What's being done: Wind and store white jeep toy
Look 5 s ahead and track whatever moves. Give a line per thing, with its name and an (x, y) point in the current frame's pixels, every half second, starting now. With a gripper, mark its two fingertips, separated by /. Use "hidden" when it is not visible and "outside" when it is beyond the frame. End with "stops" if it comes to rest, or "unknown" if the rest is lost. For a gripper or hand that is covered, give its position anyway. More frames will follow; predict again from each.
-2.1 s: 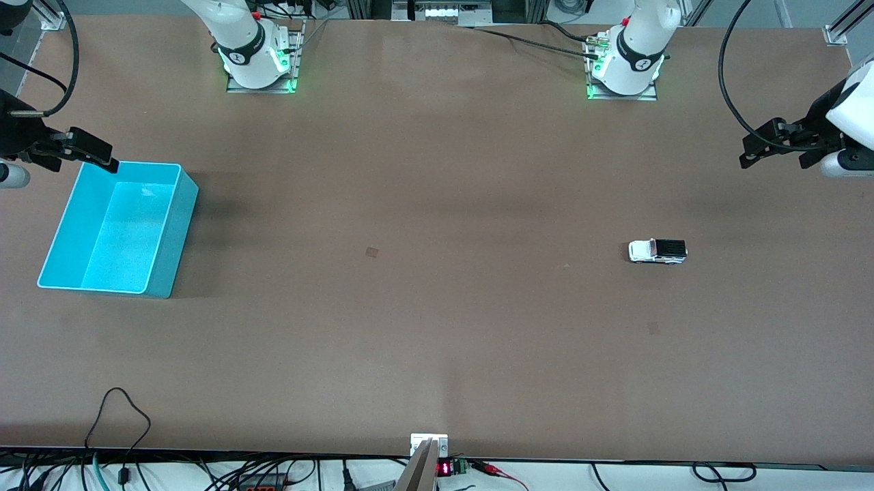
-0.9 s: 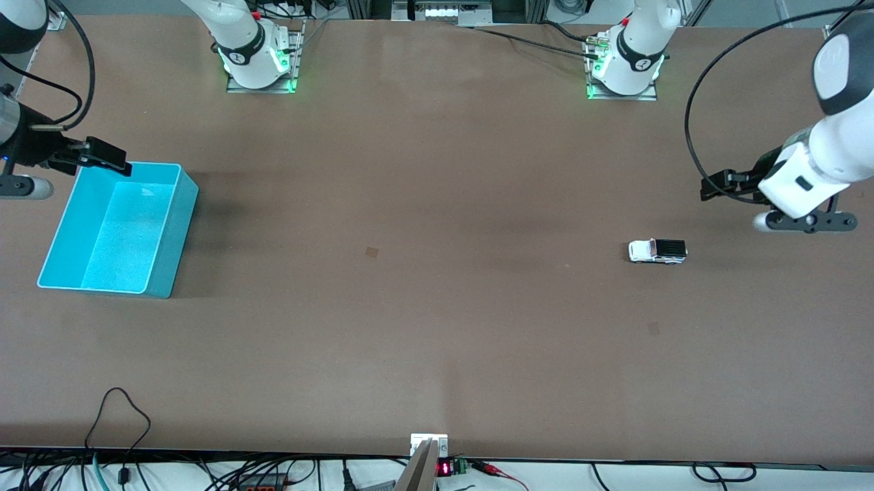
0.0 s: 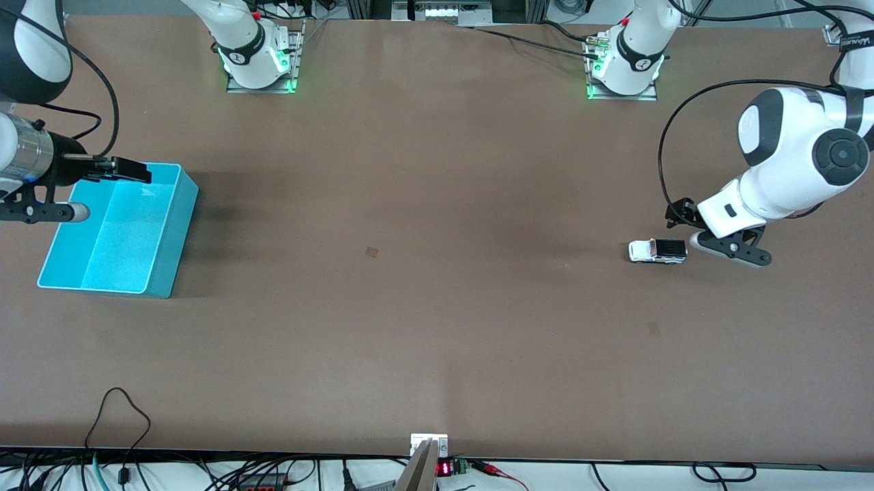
robot's left gripper: (670, 224)/(710, 238) (667, 210)/(697, 238) (668, 212)/(687, 246) (674, 230)/(681, 266) (671, 231)/(672, 266) (671, 229)/(673, 263) (664, 230)/(666, 264) stops

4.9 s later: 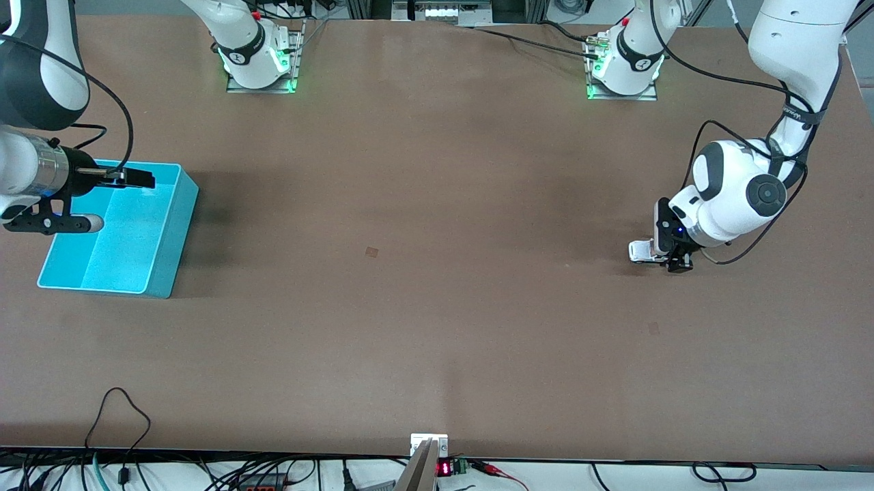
white jeep toy: (657, 251) (657, 251) (658, 250) (659, 250) (661, 251) (669, 251) (682, 250) (696, 250) (708, 249) (719, 248) (729, 247)
robot's left gripper: (661, 237)/(662, 264) (662, 238)/(663, 264) (663, 243)/(663, 261) (664, 243)/(665, 261) (664, 243)/(666, 261) (669, 242)/(672, 260) (676, 242)/(679, 260) (699, 242)/(703, 260) (711, 241)/(716, 259) (723, 240)/(728, 258) (734, 239)/(739, 257)

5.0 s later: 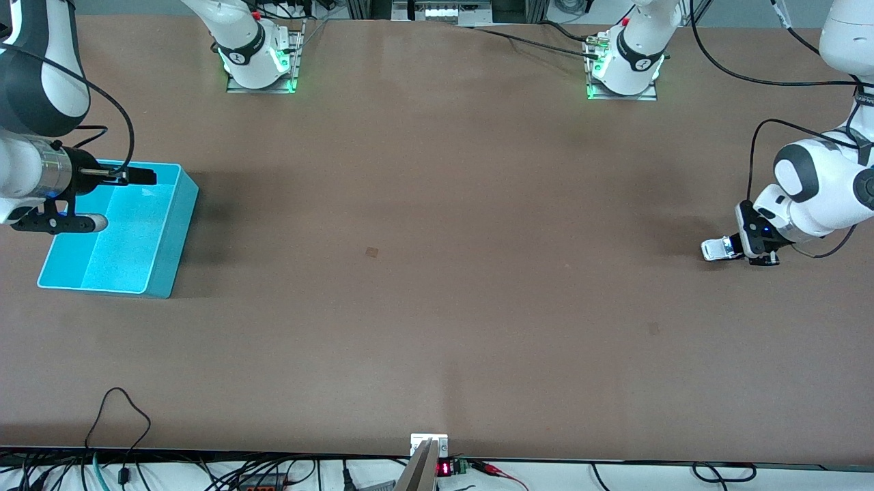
white jeep toy: (729, 247) (728, 247) (695, 251) (637, 256) (559, 263) (475, 270) (394, 276) (319, 282) (271, 286) (262, 286) (259, 286)
robot's left gripper: (733, 239)/(738, 257) (727, 236)/(732, 260) (726, 224)/(726, 261) (707, 219)/(703, 256) (683, 221)/(674, 256) (669, 224)/(659, 260) (654, 226)/(658, 265) (647, 237)/(669, 275) (660, 245)/(699, 274) (673, 240)/(722, 249) (714, 228)/(764, 230)
robot's right gripper: (107, 177)/(152, 179) (107, 176)/(152, 178) (107, 176)/(152, 178) (107, 176)/(152, 178) (107, 176)/(152, 178) (107, 176)/(153, 178) (107, 176)/(153, 178) (107, 176)/(153, 178) (112, 194)/(154, 177) (129, 236)/(158, 200) (151, 269)/(171, 229)

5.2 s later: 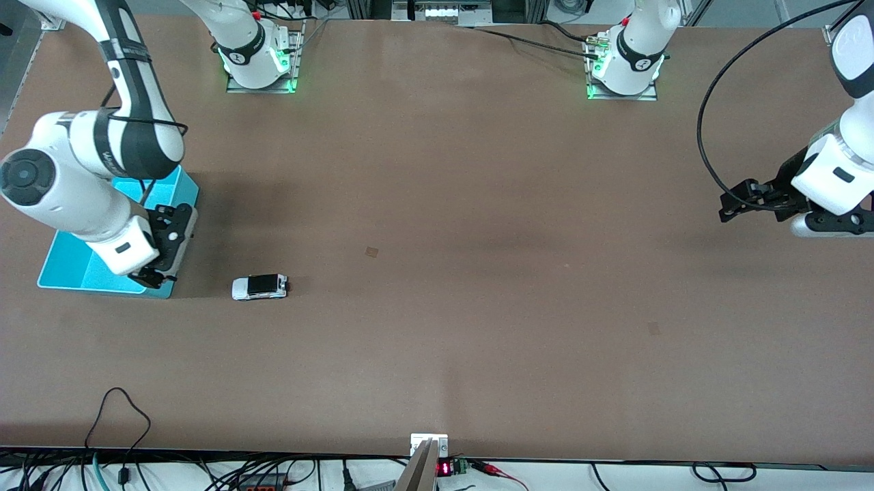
white jeep toy: (259, 286) (259, 286) (259, 286) (259, 286) (256, 288) (206, 284) (118, 265) (110, 245) (126, 237) (142, 228) (147, 225)
robot's left gripper: (723, 216)/(774, 216) (727, 194)/(779, 195) (733, 191)/(785, 190) (728, 187)/(781, 186) stops
robot's right gripper: (173, 277)/(188, 238) (230, 292)/(235, 255) (248, 296)/(250, 260) (254, 299)/(256, 268) (253, 299)/(254, 281) (192, 293)/(202, 273) (98, 267)/(118, 252) (99, 240)/(121, 237) (127, 231)/(147, 230) (132, 226)/(152, 225) (138, 221)/(157, 220)

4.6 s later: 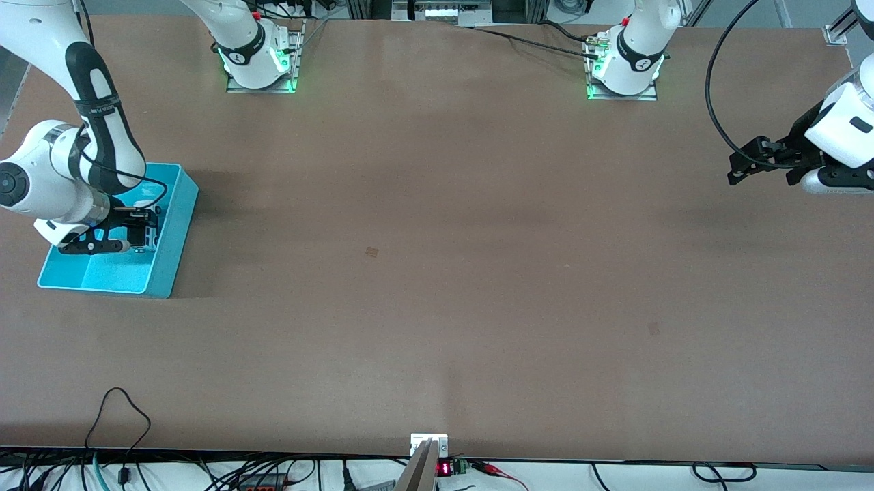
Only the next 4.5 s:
robot's right gripper: (134, 224)/(153, 223) (138, 221)/(157, 220) (128, 220)/(163, 219) (106, 228)/(144, 227) (58, 235)/(104, 233) (17, 219)/(71, 213) (18, 168)/(76, 158) (42, 181)/(95, 171) (61, 182)/(113, 176) unknown

